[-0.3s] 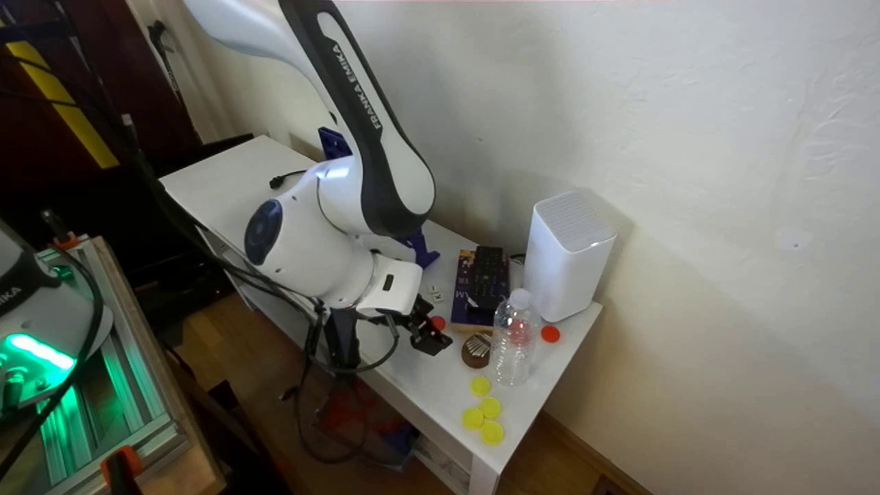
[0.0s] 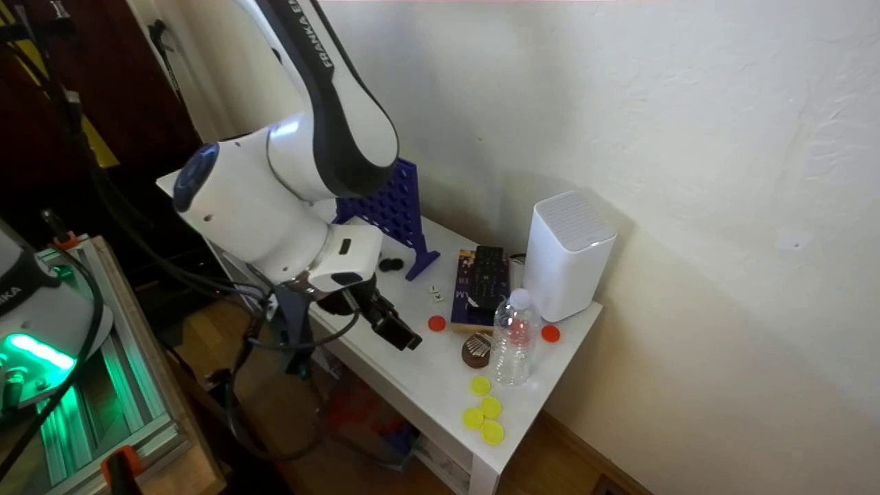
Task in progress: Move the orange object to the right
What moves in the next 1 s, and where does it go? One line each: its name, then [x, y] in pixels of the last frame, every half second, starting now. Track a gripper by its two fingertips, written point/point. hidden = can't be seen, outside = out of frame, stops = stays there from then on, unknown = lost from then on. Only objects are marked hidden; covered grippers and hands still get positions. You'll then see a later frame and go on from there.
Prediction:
gripper: [414, 344]/[388, 312] [345, 336]/[310, 313] [347, 298]/[315, 274]

